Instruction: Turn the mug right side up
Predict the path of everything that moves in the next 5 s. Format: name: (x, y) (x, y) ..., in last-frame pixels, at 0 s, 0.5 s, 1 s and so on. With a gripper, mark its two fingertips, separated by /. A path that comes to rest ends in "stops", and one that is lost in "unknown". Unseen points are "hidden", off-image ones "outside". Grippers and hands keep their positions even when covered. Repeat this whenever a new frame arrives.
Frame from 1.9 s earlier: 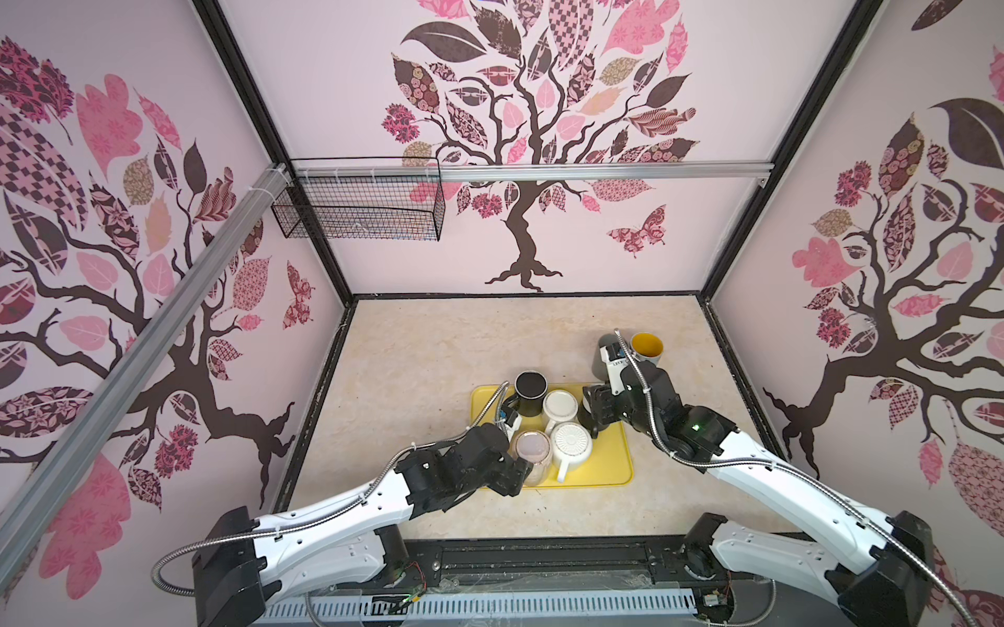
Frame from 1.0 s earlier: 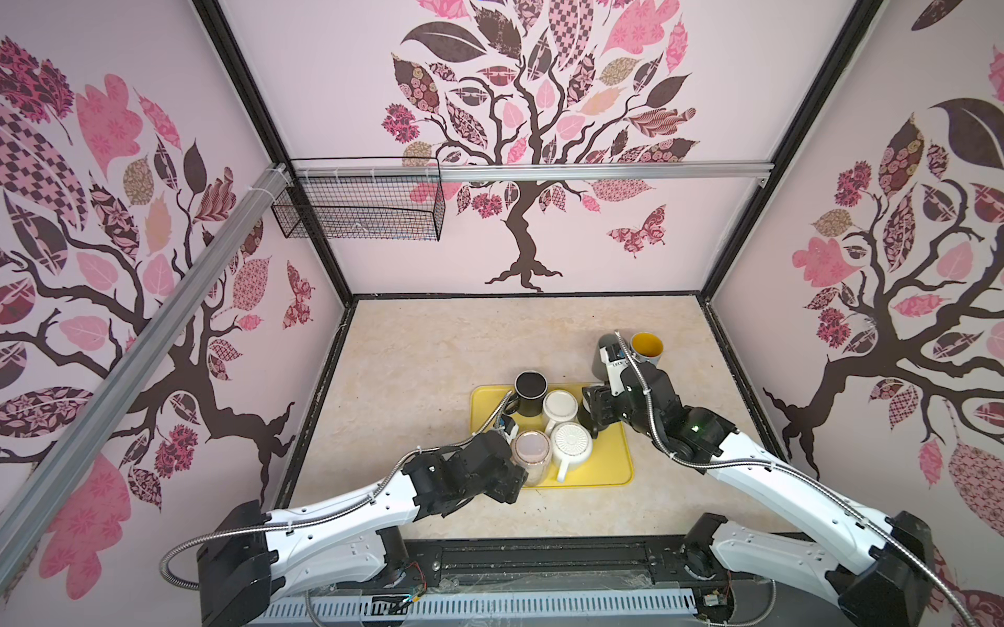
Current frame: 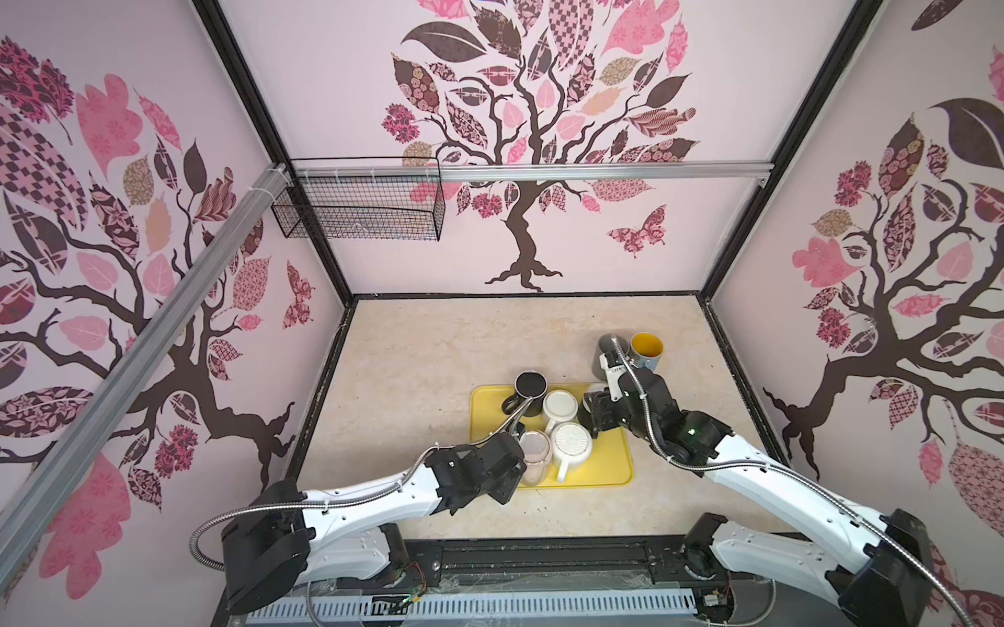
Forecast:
pale pink iridescent mug: (533, 455) (533, 453) (527, 446) (523, 443) (522, 441) (520, 438) (511, 424) (496, 392) (505, 368) (529, 368) (532, 368)
left gripper: (510, 470)/(524, 481) (513, 470)/(524, 478) (514, 468)/(522, 474) (515, 466)/(521, 471) (515, 465)/(521, 469) (513, 462)/(519, 467) (503, 448)/(510, 452) (487, 415)/(494, 421) (499, 393)/(505, 400) (521, 393)/(528, 400) (529, 396)/(536, 402)
right gripper: (585, 398)/(591, 423) (585, 400)/(591, 425) (585, 400)/(591, 425) (585, 401)/(591, 426) (584, 402)/(590, 427) (583, 404)/(589, 428) (576, 406)/(584, 427) (561, 408)/(572, 424) (546, 411)/(557, 422) (545, 404)/(554, 415) (543, 398)/(549, 408)

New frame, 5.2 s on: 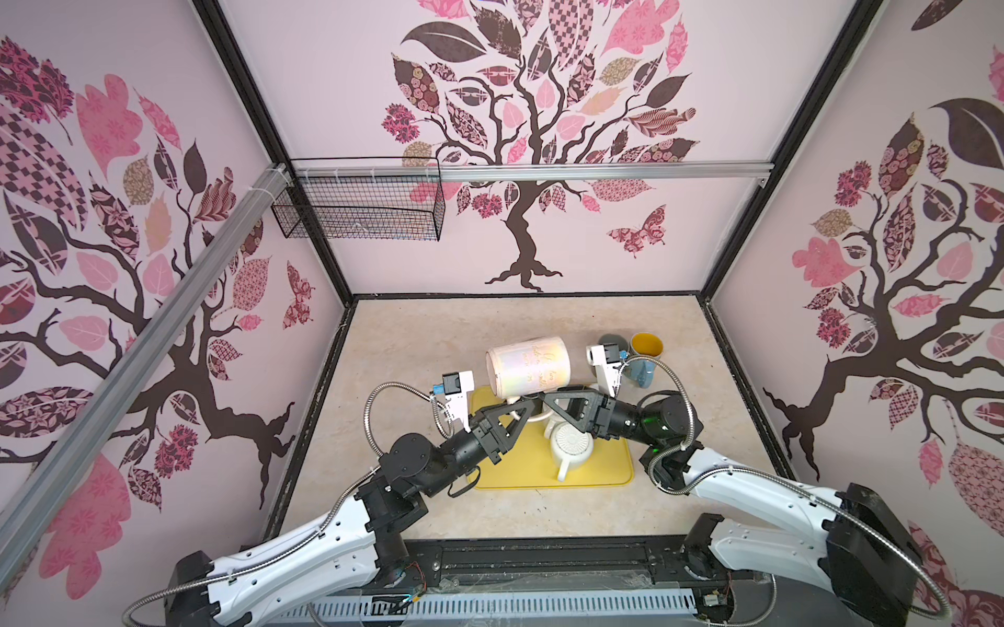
pale pink iridescent mug: (529, 368) (522, 367) (513, 371) (516, 373) (527, 368) (544, 341) (555, 325) (564, 325) (573, 334) (576, 344) (579, 346)
left gripper: (529, 398)/(535, 403) (530, 400)/(537, 404) (527, 404)/(537, 411) (508, 409)/(511, 420) (500, 412)/(504, 425) (504, 411)/(505, 432) (504, 397)/(504, 419) (504, 387)/(504, 411) stops
right gripper: (543, 395)/(547, 404) (535, 392)/(540, 398) (529, 393)/(533, 398) (529, 392)/(533, 397) (535, 387)/(540, 392) (549, 361)/(554, 366) (556, 345)/(561, 350) (560, 342)/(566, 346) (567, 349)/(573, 353) (569, 359)/(576, 362) (569, 362)/(579, 365)

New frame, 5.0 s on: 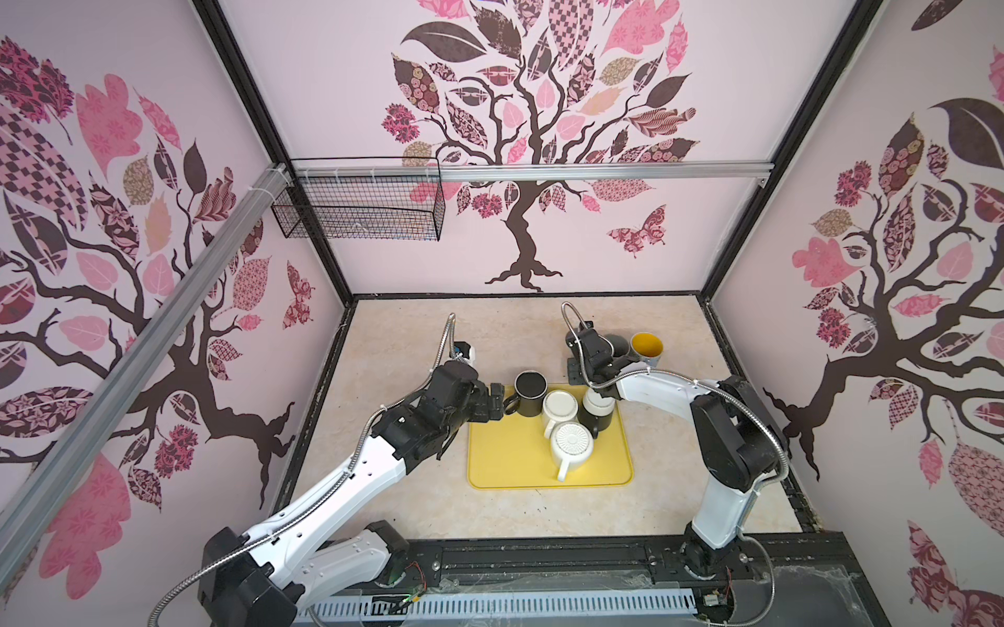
left gripper: (504, 386)/(504, 411) (504, 386)/(504, 411) (506, 384)/(506, 409) (507, 391)/(510, 414) (507, 397)/(515, 416) (509, 399)/(518, 416) (512, 400)/(521, 415) (518, 402)/(525, 412) (519, 408)/(525, 413) stops
right gripper: (569, 362)/(579, 365) (571, 356)/(585, 359) (576, 357)/(590, 365) (579, 370)/(591, 384) (580, 381)/(590, 401) (579, 385)/(589, 408) stops

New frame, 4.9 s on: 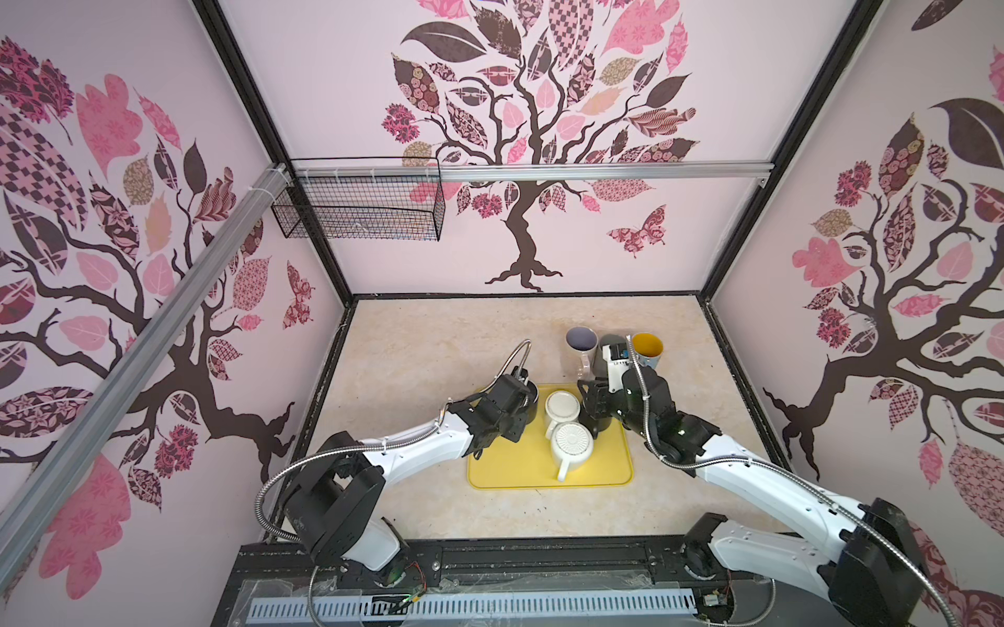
black mug: (521, 401) (521, 401) (522, 400) (519, 399) (508, 381) (510, 359) (520, 343) (532, 343) (543, 347) (551, 348) (551, 346)
left gripper: (519, 415)/(525, 419) (519, 417)/(525, 420) (521, 416)/(527, 419) (517, 414)/(524, 417) (507, 399)/(513, 402) (506, 380)/(512, 384) (513, 366)/(519, 371) (524, 365)/(530, 371) (534, 370)/(539, 375) (543, 370)/(547, 375) (544, 368)/(549, 375)
right gripper: (579, 386)/(588, 409) (579, 386)/(588, 409) (579, 386)/(588, 409) (578, 384)/(588, 409) (576, 383)/(587, 408) (578, 382)/(586, 403) (580, 382)/(582, 395) (570, 380)/(570, 391) (562, 377)/(561, 385) (554, 371)/(554, 379) (552, 368)/(552, 375)

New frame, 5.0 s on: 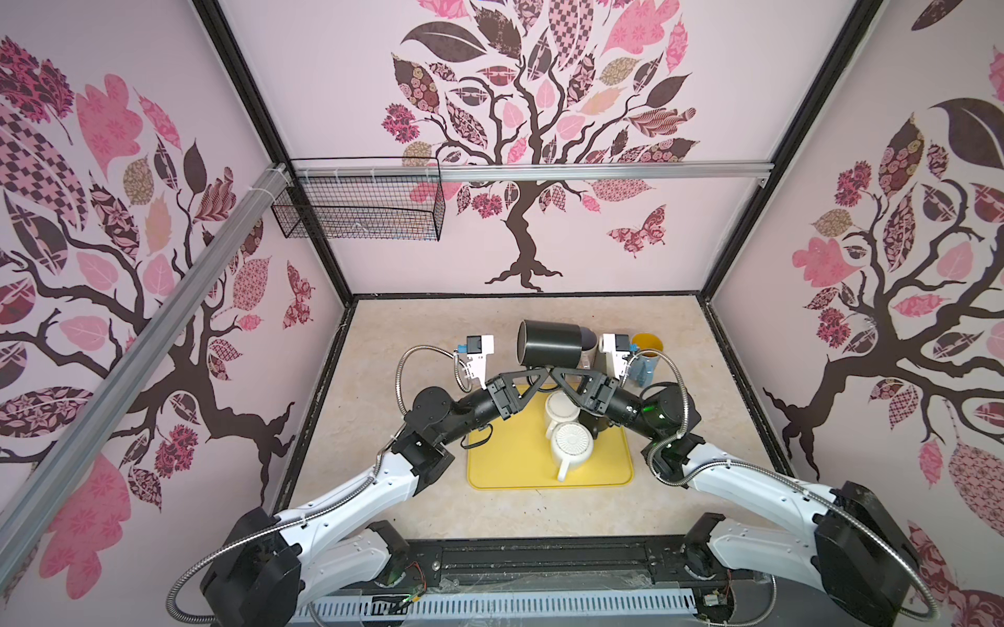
left gripper: (544, 368)/(549, 375) (540, 370)/(544, 378) (535, 382)/(538, 389) (505, 395)/(504, 411) (507, 408)/(504, 422) (504, 412)/(502, 426) stops

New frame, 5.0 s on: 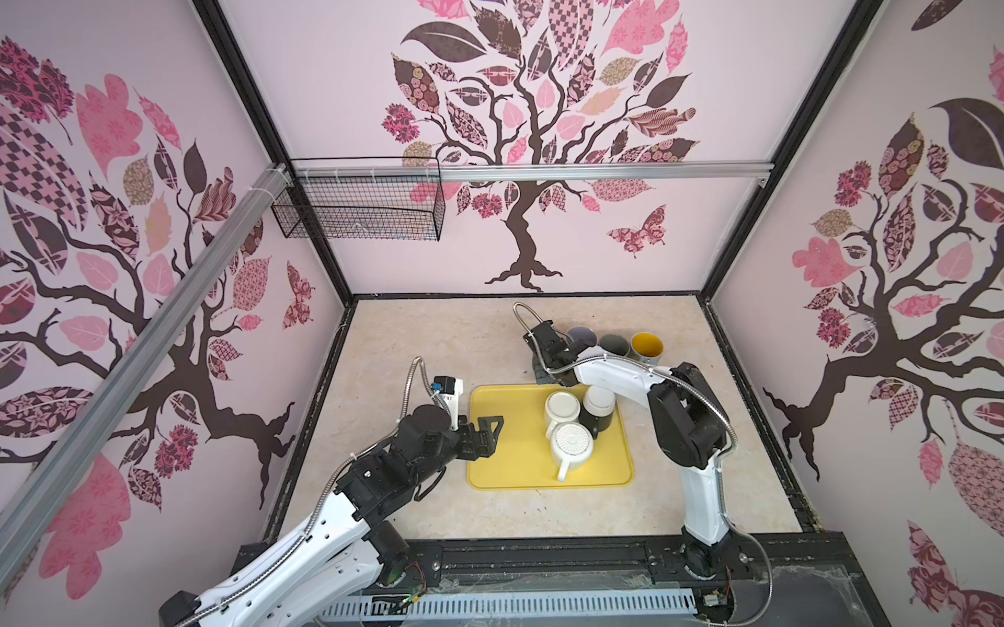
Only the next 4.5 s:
left gripper: (504, 415)/(500, 429) (504, 419)/(500, 433) (502, 425)/(499, 440) (526, 450)/(519, 470) (557, 458)/(554, 478) (563, 464)/(572, 478) stops
right gripper: (538, 375)/(547, 378) (540, 378)/(554, 381) (551, 365)/(562, 378) (564, 373)/(575, 389) (582, 373)/(593, 390) (588, 372)/(599, 389) stops

